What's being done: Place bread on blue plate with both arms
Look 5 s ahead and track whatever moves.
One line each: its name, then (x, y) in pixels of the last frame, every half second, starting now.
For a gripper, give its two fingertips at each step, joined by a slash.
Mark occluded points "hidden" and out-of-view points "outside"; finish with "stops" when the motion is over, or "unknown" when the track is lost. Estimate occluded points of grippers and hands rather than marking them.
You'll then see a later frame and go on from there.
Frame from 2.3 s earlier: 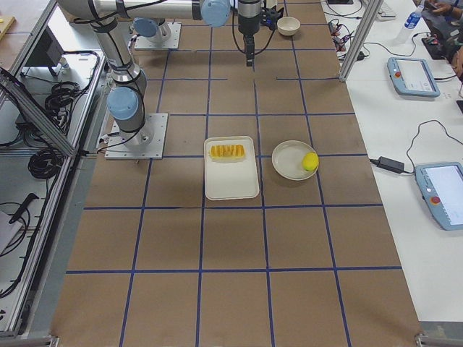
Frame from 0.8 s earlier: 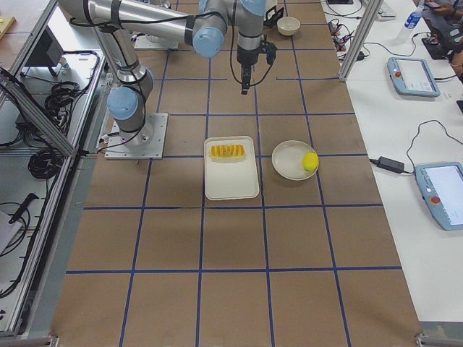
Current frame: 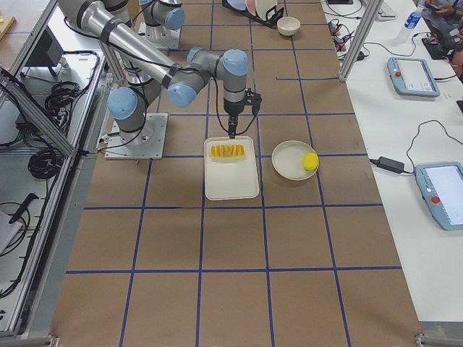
yellow ridged bread: (227, 151) (227, 151) (227, 151) (227, 151) (227, 151) (227, 151) (227, 151) (227, 150) (229, 145) (232, 137) (236, 119)
blue plate: (238, 1) (238, 1) (238, 1) (238, 1) (237, 1) hidden hidden hidden hidden (244, 12) (251, 42)
robot's left gripper: outside outside outside outside outside outside outside outside outside (254, 3)/(254, 3) (258, 40)/(258, 41)
robot's right gripper: (234, 123)/(232, 139) (236, 133)/(235, 149) (236, 140)/(235, 156) (231, 142)/(230, 157) (230, 143)/(228, 158) (228, 146)/(227, 160) (227, 150)/(227, 159) (227, 153)/(227, 156) (231, 149)/(231, 152) (231, 141)/(231, 143) (236, 122)/(236, 125)

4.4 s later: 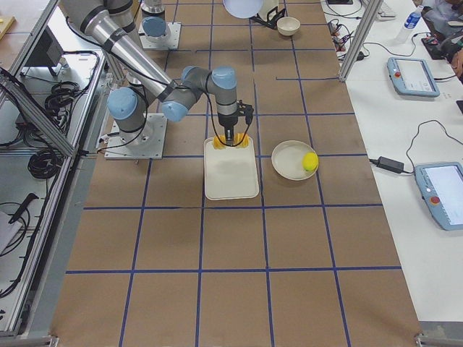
yellow ridged bread: (231, 142) (235, 123) (239, 105) (248, 85) (252, 69) (254, 57) (258, 61) (262, 65) (264, 68) (262, 70) (261, 71)
blue plate: (242, 4) (249, 34) (256, 64) (255, 73) stops
robot's left gripper: outside (256, 32)/(256, 33) (263, 49)/(263, 50) (266, 50)/(265, 51) (267, 21)/(265, 28) outside/(255, 0) outside outside stops
robot's right gripper: (231, 144)/(231, 146) (234, 128)/(234, 131) (239, 109)/(239, 112) (247, 88)/(246, 90) (253, 70)/(253, 73) (254, 60)/(254, 63) (261, 63)/(262, 65) (264, 67)/(265, 69) (262, 73)/(263, 75) (261, 75)/(261, 76) (259, 74)/(259, 76)

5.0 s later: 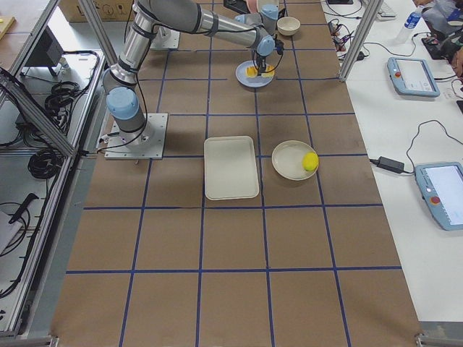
robot's right gripper: (259, 74)/(259, 76) (257, 74)/(258, 76) (257, 69)/(259, 78) (260, 64)/(262, 74) (273, 50)/(275, 60) (291, 48)/(294, 58) (290, 47)/(294, 60) (272, 43)/(276, 58) (250, 49)/(253, 63) (241, 49)/(242, 63) (240, 47)/(242, 61)

